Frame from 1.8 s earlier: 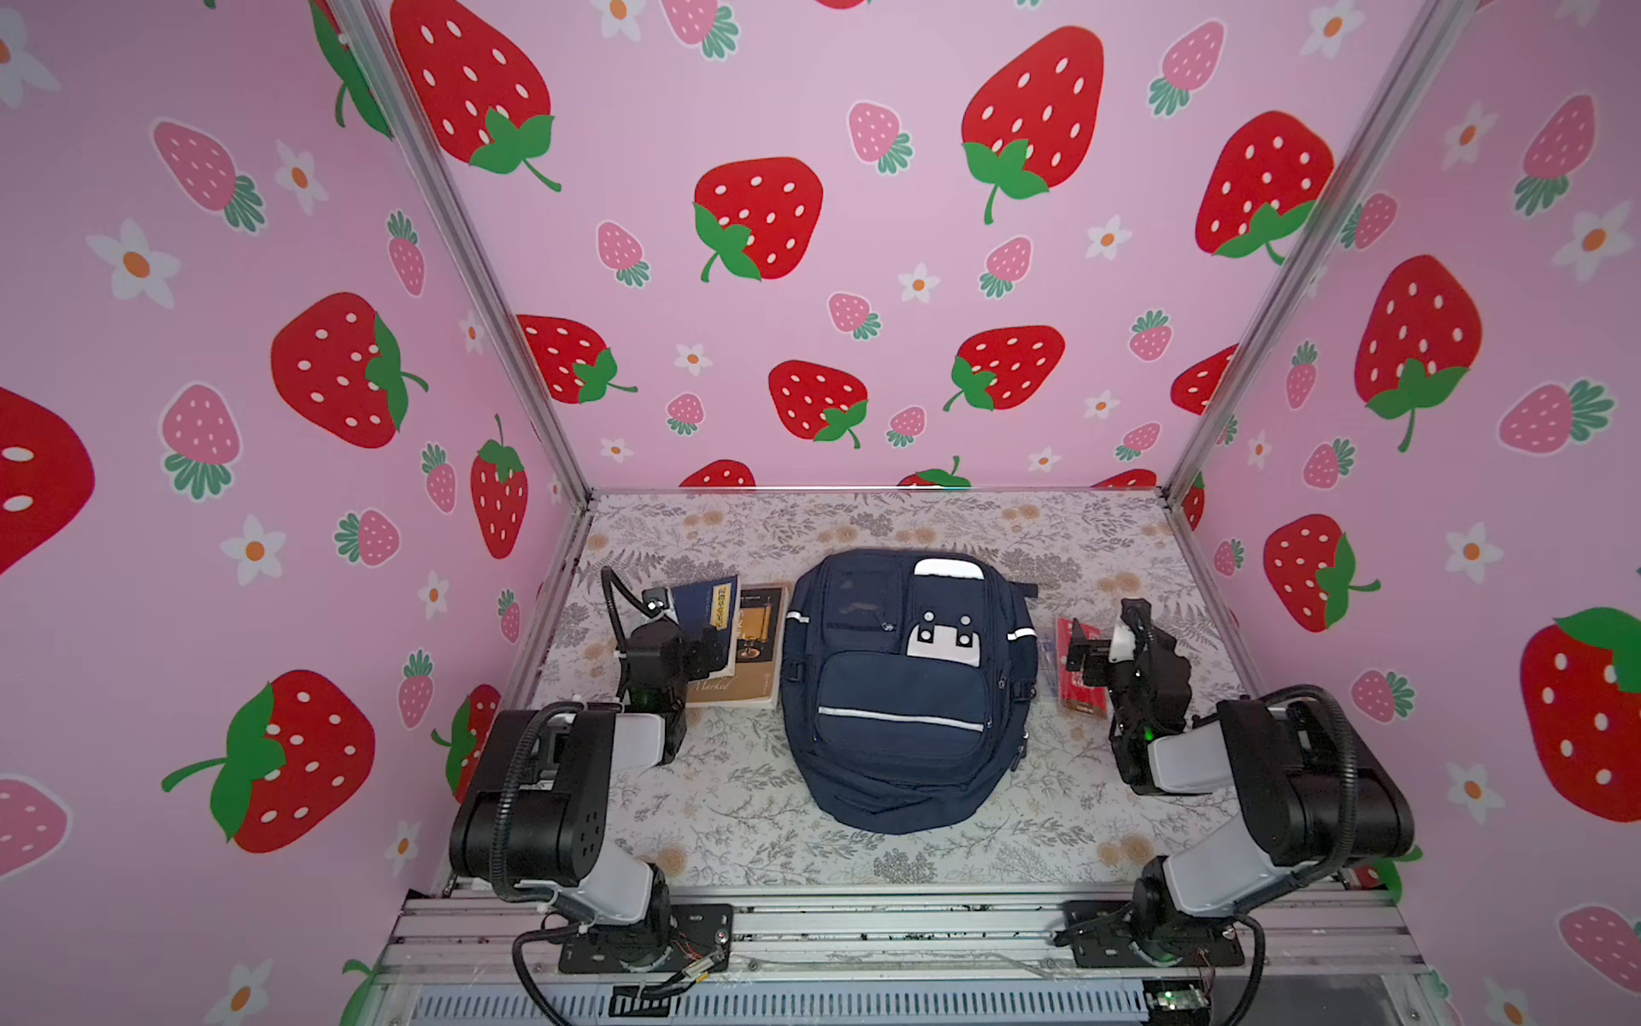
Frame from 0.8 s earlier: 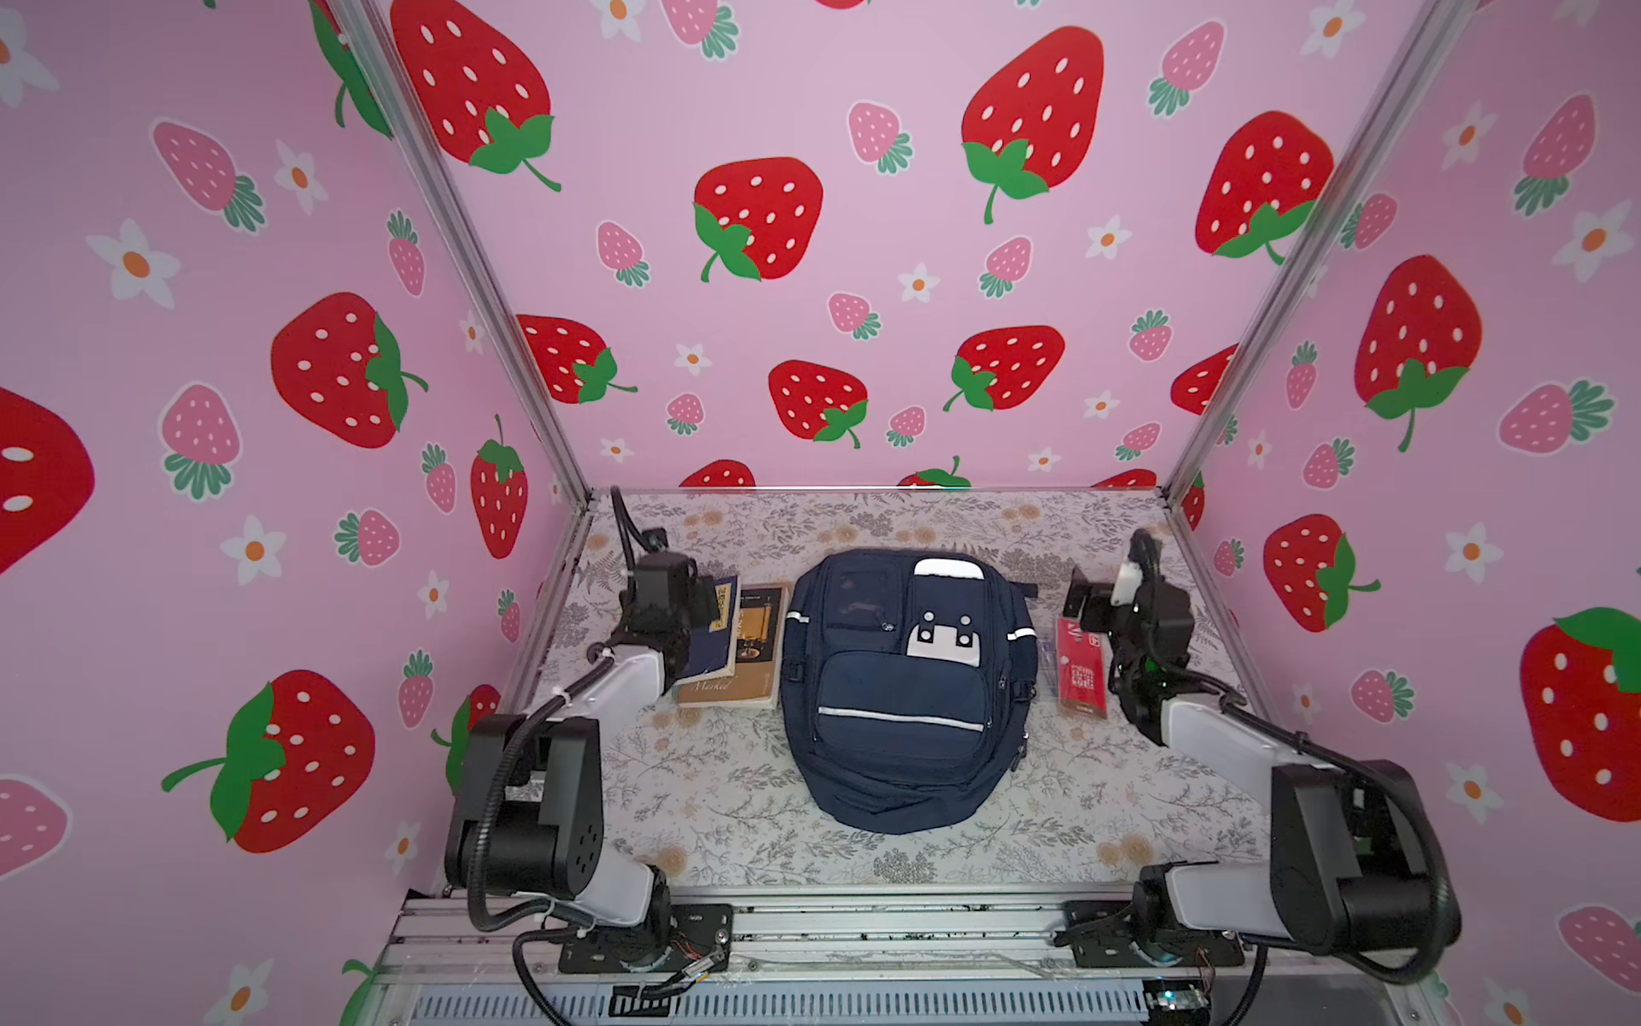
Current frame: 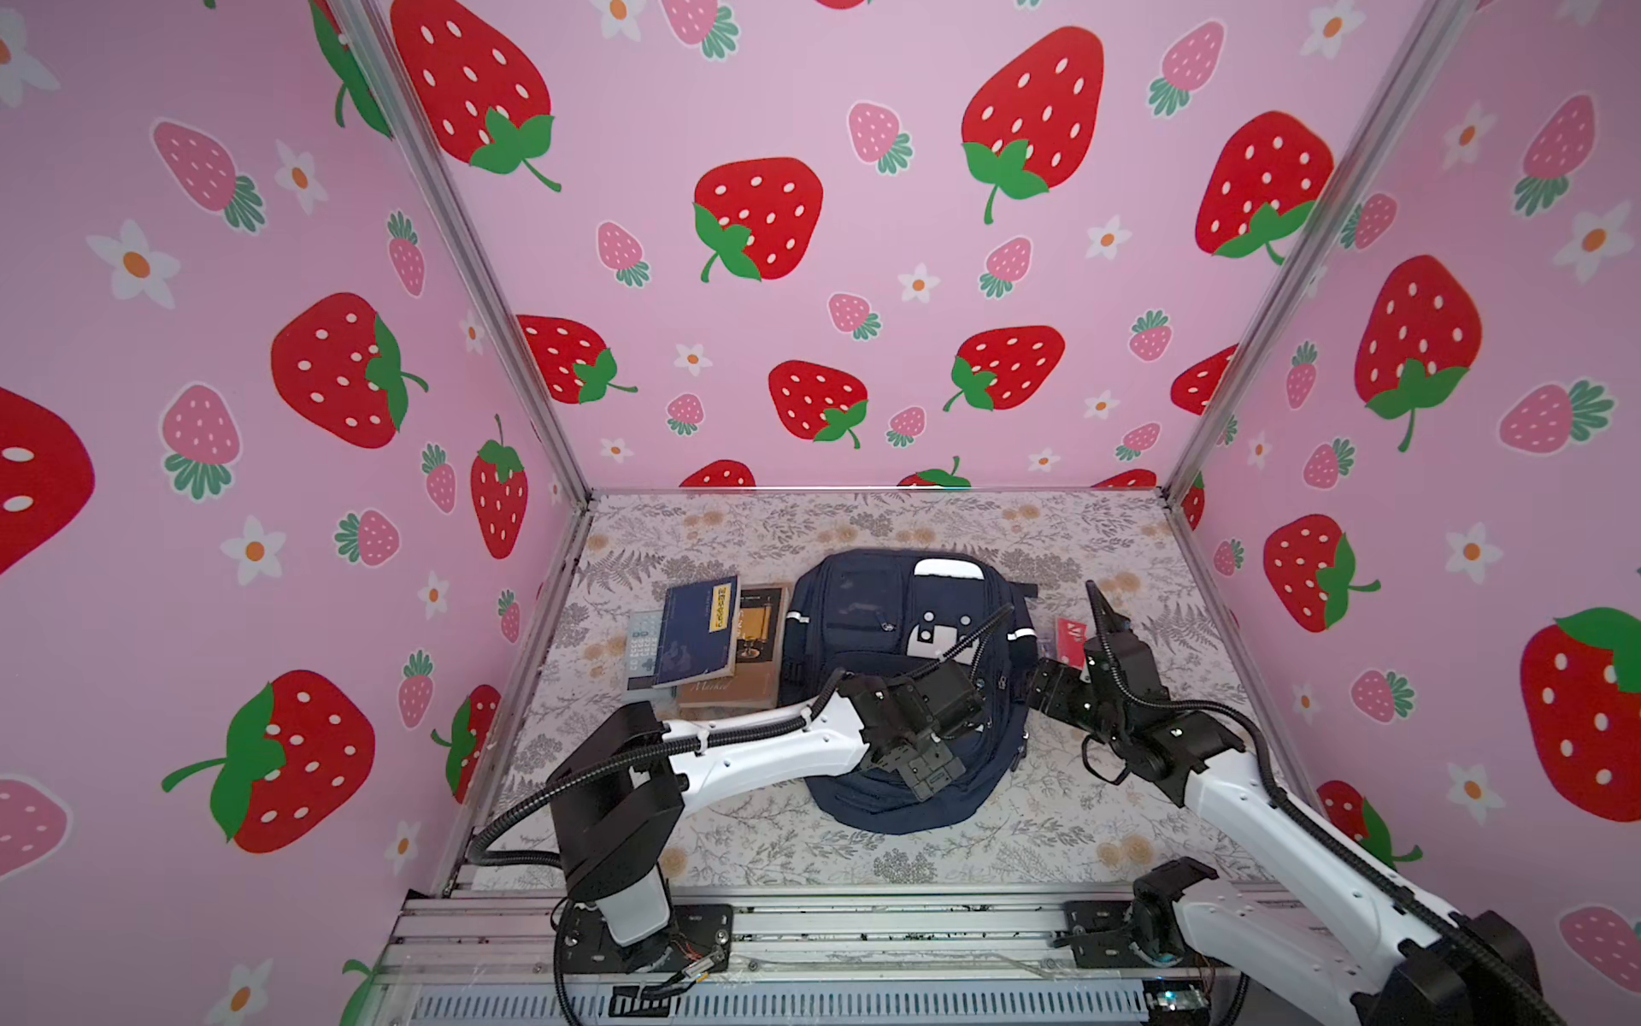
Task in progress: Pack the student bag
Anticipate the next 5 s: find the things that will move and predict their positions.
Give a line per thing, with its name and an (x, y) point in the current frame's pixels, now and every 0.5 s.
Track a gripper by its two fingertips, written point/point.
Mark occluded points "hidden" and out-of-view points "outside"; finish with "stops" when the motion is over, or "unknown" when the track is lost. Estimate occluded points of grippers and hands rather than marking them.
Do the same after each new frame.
robot's left gripper: (901, 705)/(939, 764) (911, 720)/(930, 758) (922, 711)/(923, 712) (920, 697)/(921, 698) (913, 679)/(914, 680) (911, 676)/(912, 678) (910, 671)/(912, 672) (907, 663)/(909, 664) stops
robot's right gripper: (1029, 671)/(1075, 694) (1035, 700)/(1079, 720) (1030, 703)/(1064, 718) (1033, 717)/(1048, 726) (1028, 705)/(1038, 715) (1019, 697)/(1027, 708) (1012, 692)/(1018, 702) stops

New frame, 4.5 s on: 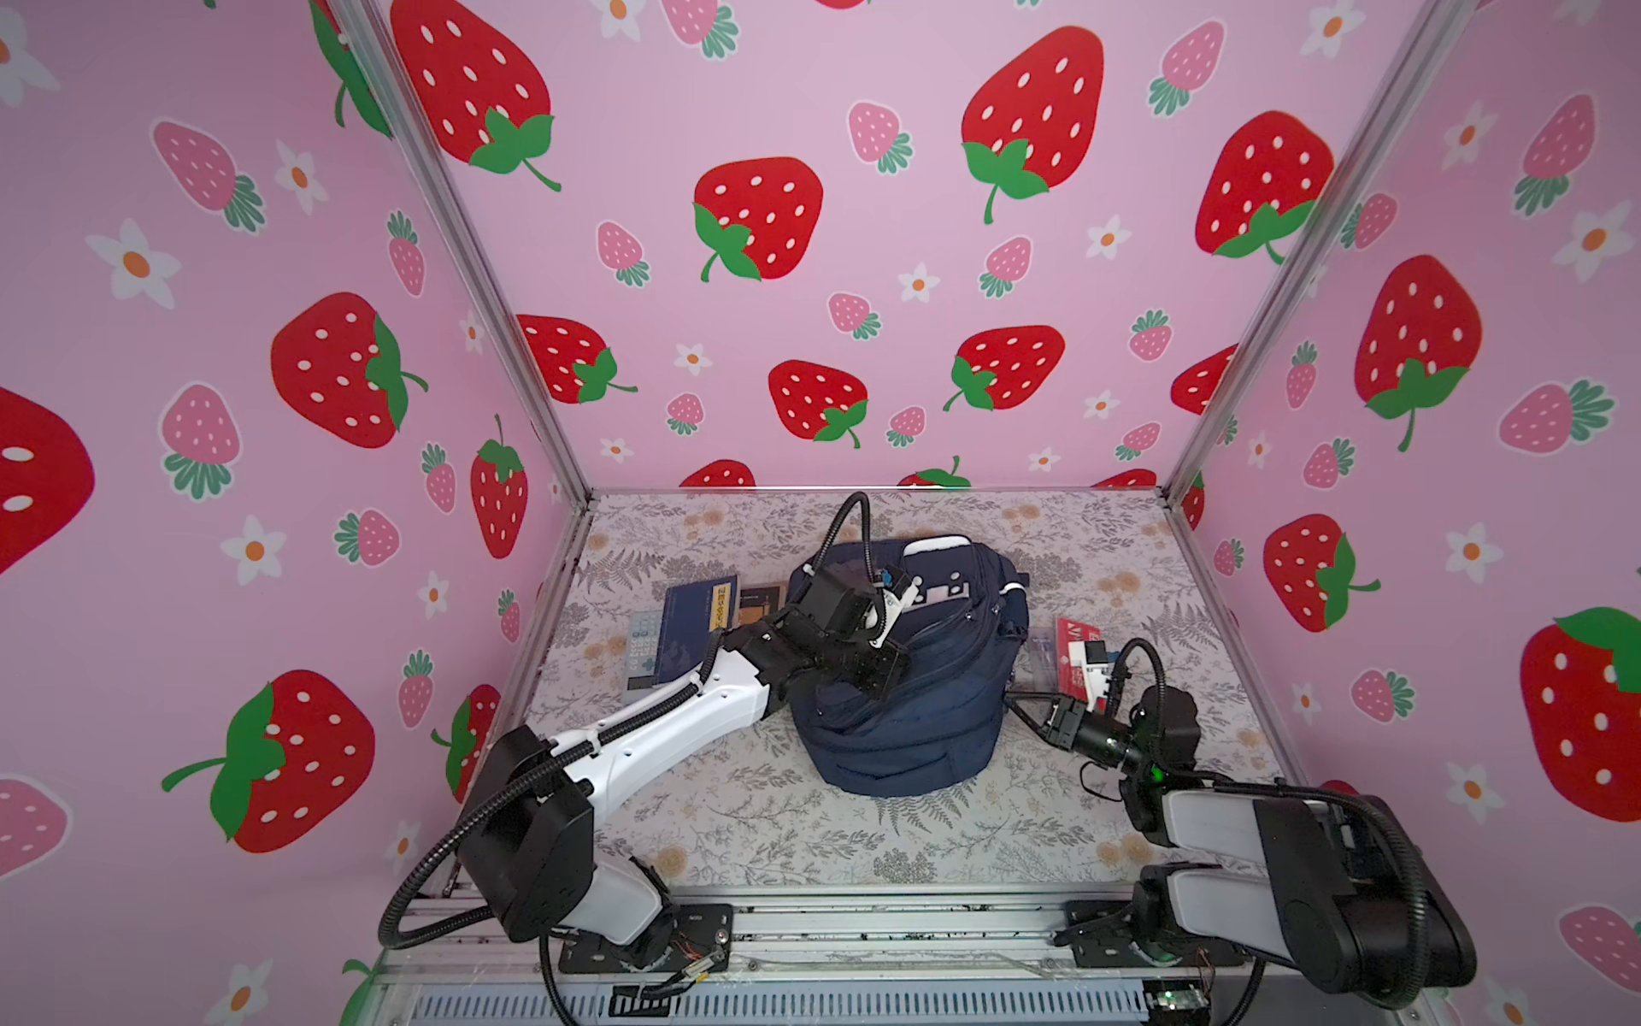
robot's left gripper: (905, 658)/(907, 659) (905, 658)/(907, 659) (905, 658)/(907, 659) (904, 658)/(906, 659) (903, 655)/(904, 656) (914, 643)/(916, 644) (902, 643)/(928, 656) (879, 672)/(898, 685) (910, 656)/(911, 657) (899, 650)/(926, 662) (887, 681)/(918, 703)
robot's right gripper: (1004, 697)/(1005, 698) (1002, 695)/(1006, 699) (998, 692)/(1001, 695) (1006, 693)/(1007, 693) (1014, 695)/(1015, 695) (972, 706)/(973, 706) (983, 725)/(985, 725) (984, 733)/(986, 732) (943, 750)/(945, 749) stops

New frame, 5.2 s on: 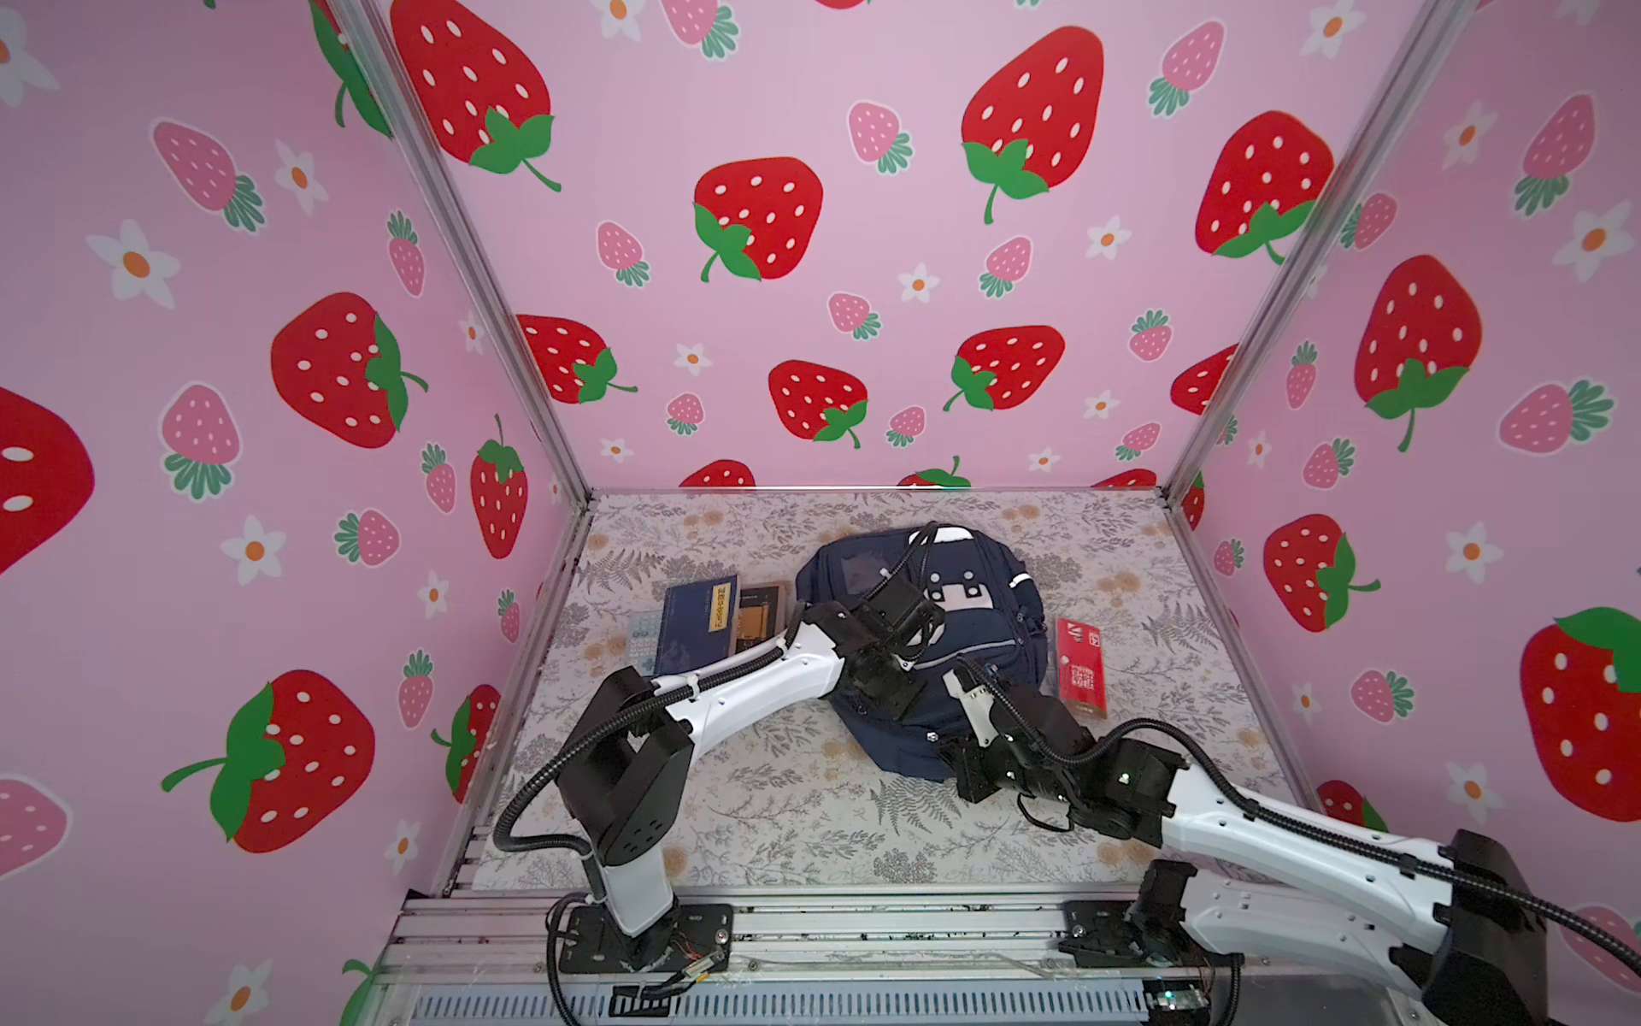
robot's left gripper: (891, 683)/(915, 702) (920, 667)/(921, 668) (927, 633)/(929, 633) (934, 667)/(935, 668) (841, 643)/(882, 652) (684, 720)/(712, 677) (684, 726)/(690, 674) (683, 692)/(683, 661) (671, 656)/(671, 656) (661, 658)/(668, 619) (687, 681)/(683, 642)
robot's right gripper: (936, 745)/(938, 745) (934, 745)/(935, 744) (883, 737)/(884, 736) (913, 740)/(946, 729) (924, 694)/(961, 687) (888, 697)/(919, 685) (880, 690)/(907, 680) (889, 688)/(913, 679) (898, 684)/(913, 679) (877, 666)/(900, 659) (875, 684)/(898, 677)

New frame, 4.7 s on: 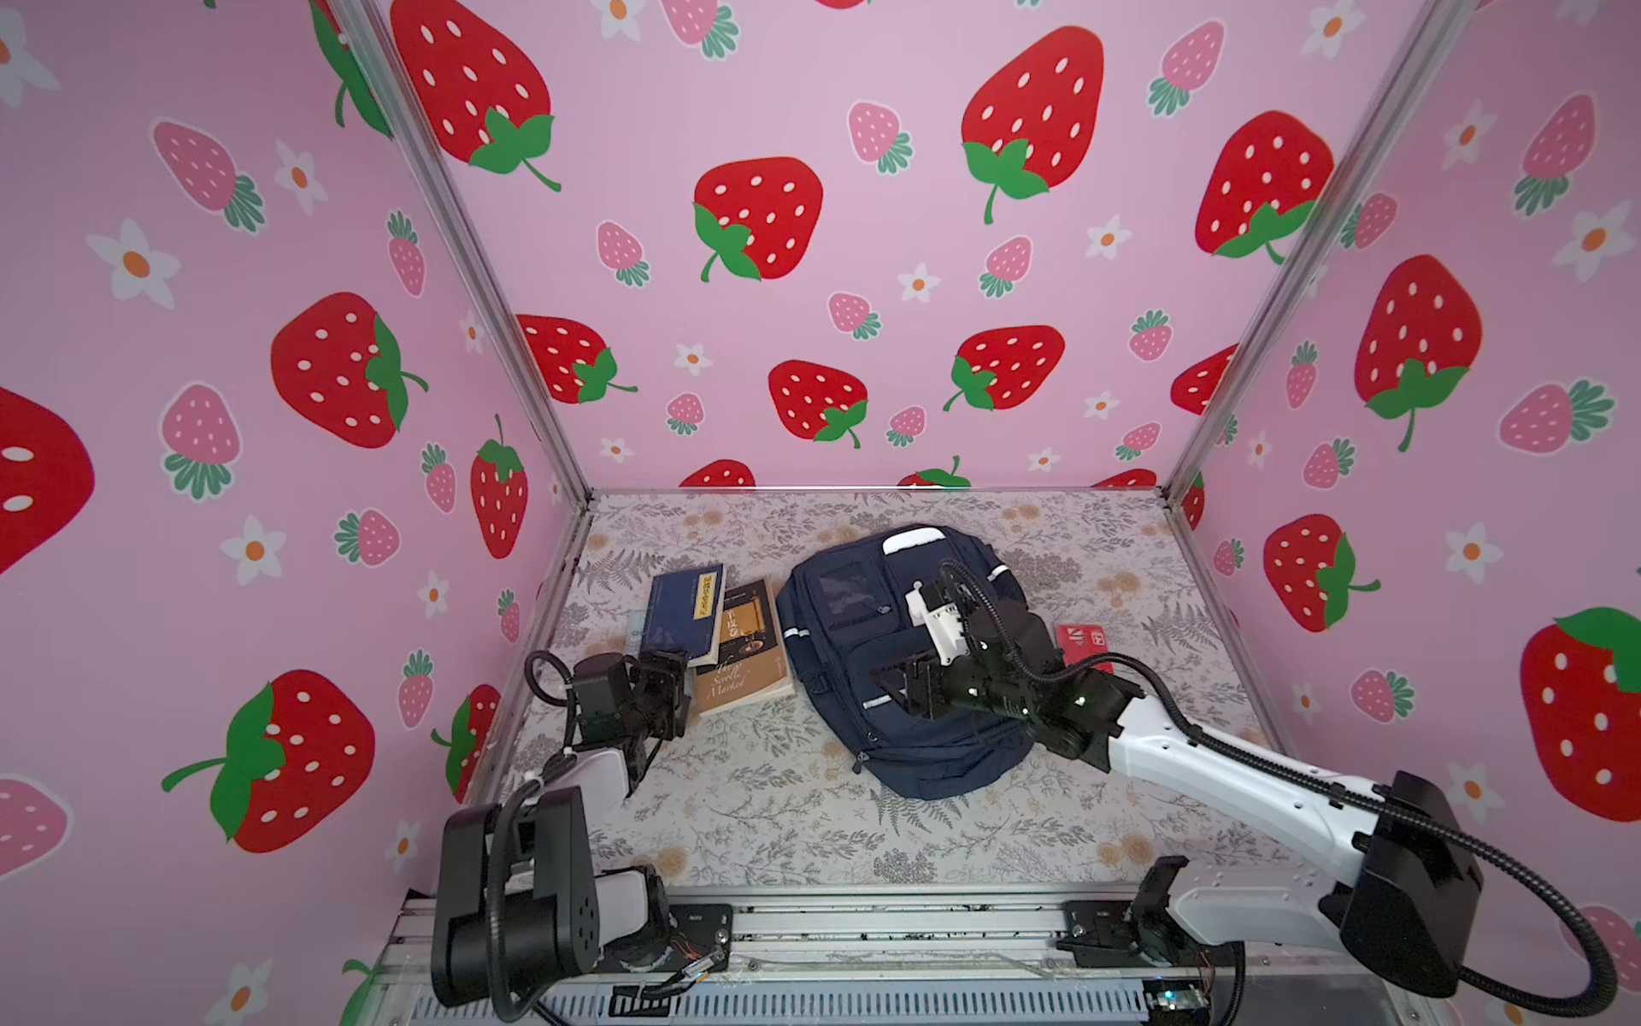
blue book with yellow label: (682, 618) (682, 618) (680, 611) (715, 588) (784, 562) (861, 557) (879, 569) (916, 584) (1021, 625) (1073, 689) (1076, 705)
robot's left gripper: (685, 694)/(686, 650) (685, 673)/(681, 639) (683, 649)/(682, 642) (673, 611)/(673, 607) (782, 598)/(783, 595) (839, 598)/(840, 595) (848, 610)/(849, 608) (815, 621)/(847, 605) (847, 622)/(907, 646) (913, 677)/(952, 720) (942, 702)/(942, 702)
robot's right gripper: (872, 674)/(896, 666) (876, 685)/(899, 678) (878, 684)/(901, 677) (865, 660)/(889, 653) (848, 600)/(868, 602) (877, 592)/(885, 602) (898, 575)/(900, 578) (929, 582)/(930, 584) (1054, 639)/(1057, 641) (1087, 695)/(1090, 697) (1090, 708)/(1093, 710)

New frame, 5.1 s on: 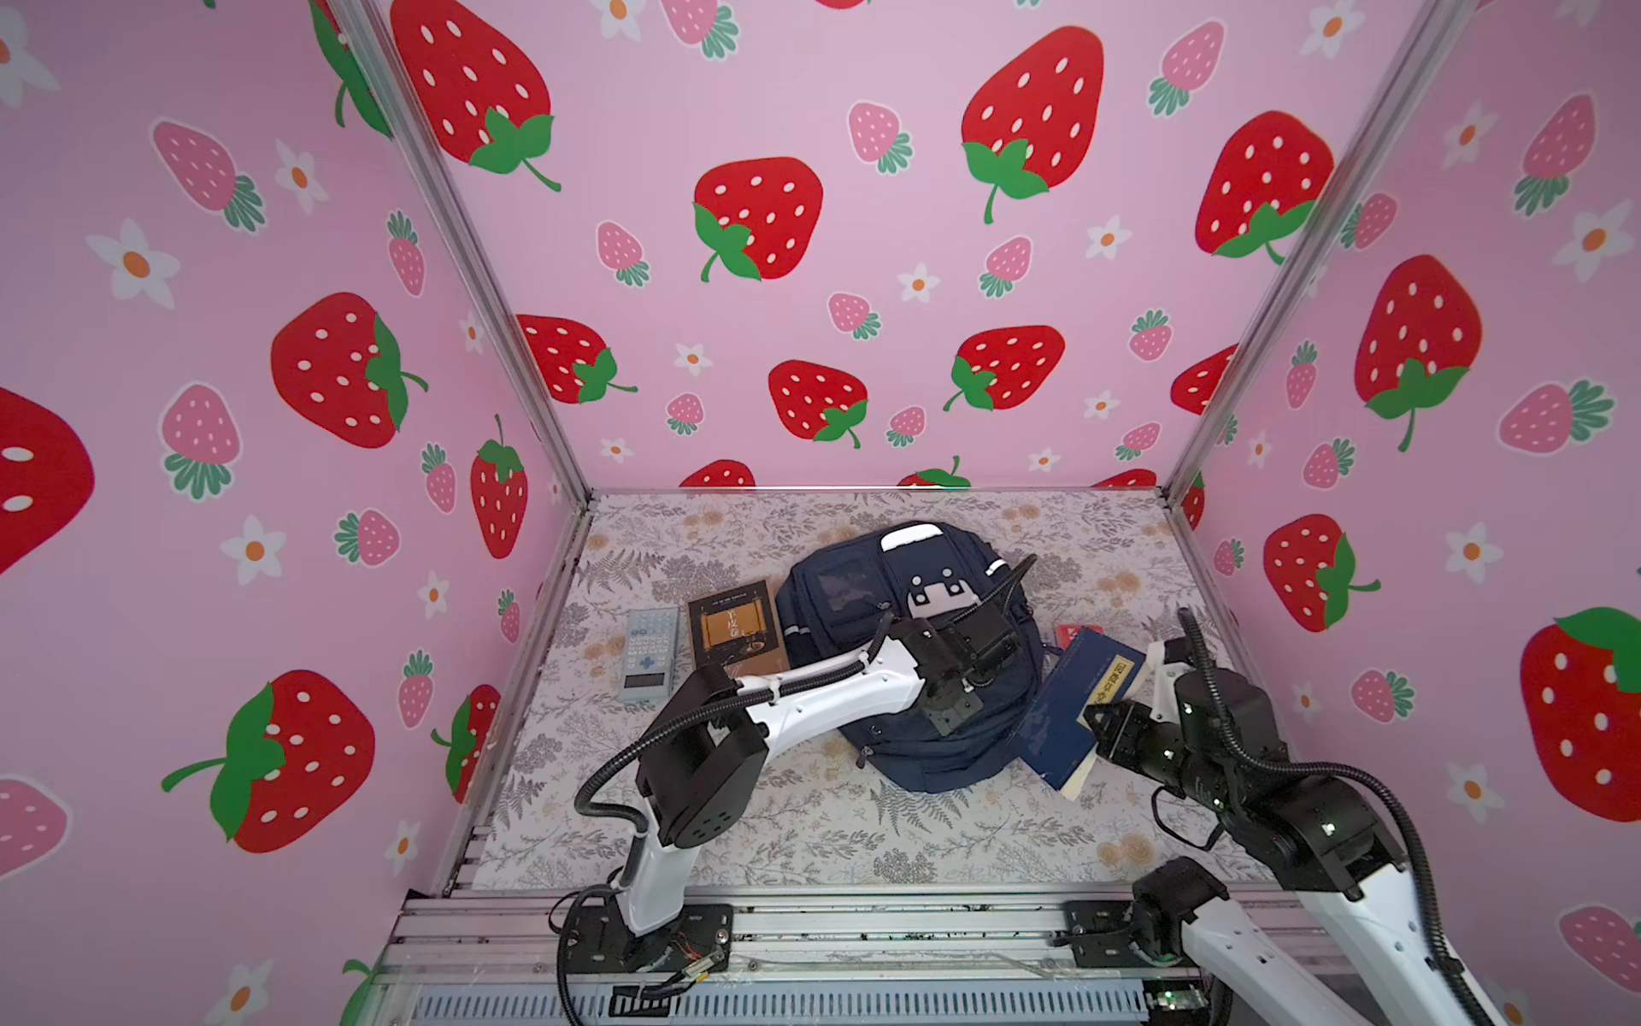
blue book with yellow label: (1077, 708) (1038, 728) (988, 731) (959, 711) hidden hidden hidden hidden hidden hidden hidden
tan and black book: (736, 646) (736, 646) (736, 646) (736, 646) (736, 646) (736, 646) (736, 646) (736, 646) (736, 646) (740, 644) (764, 624)
robot's left gripper: (943, 694)/(944, 695) (936, 649)/(937, 650) (941, 650)/(942, 651) (947, 657)/(949, 658) (947, 658)/(949, 659) (945, 673)/(947, 674) (875, 642)/(918, 659) (679, 724)/(708, 681) (702, 703)/(710, 663) (708, 690)/(711, 669) (709, 675)/(710, 669)
robot's right gripper: (1090, 711)/(1094, 713) (1053, 731)/(1055, 734) (1006, 721)/(1007, 723) (979, 685)/(980, 687) (960, 665)/(971, 683) (1041, 715)/(1063, 735) (1002, 661)/(1026, 670) (922, 685)/(945, 685) stops

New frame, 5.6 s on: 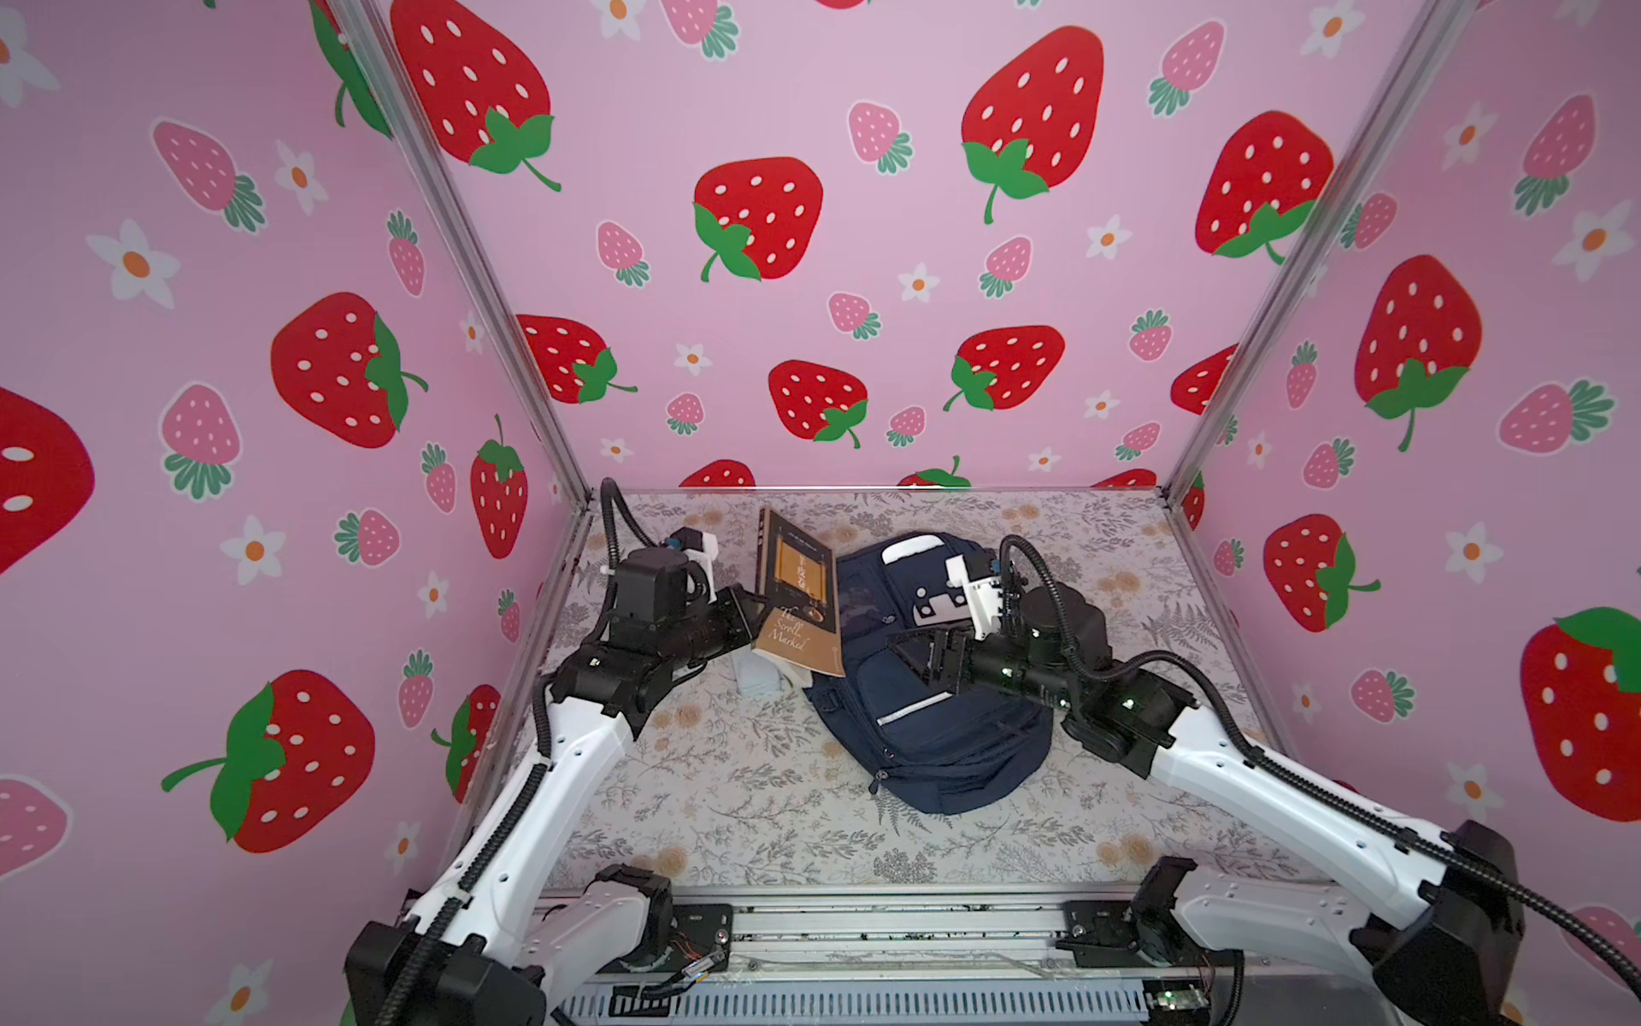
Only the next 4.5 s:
tan and black book: (797, 595) (864, 616) (877, 564) (902, 532) (915, 540) (915, 547) (910, 560) (915, 572) (927, 570) (997, 592)
robot's left gripper: (766, 605)/(772, 603) (826, 617)/(833, 619) (837, 582)/(842, 584) (851, 558)/(854, 559) (845, 561)/(849, 562) (850, 559)/(883, 571) (878, 568)/(880, 570) (872, 587)/(875, 588) (868, 592)/(870, 594) (857, 615)/(905, 636)
robot's right gripper: (888, 638)/(912, 635) (896, 628)/(912, 627) (907, 602)/(907, 598) (925, 601)/(906, 585) (944, 591)/(929, 577) (932, 592)/(929, 589) (929, 598)/(926, 596) (934, 588)/(927, 577) (932, 580)/(931, 578) (1014, 570)/(1018, 573)

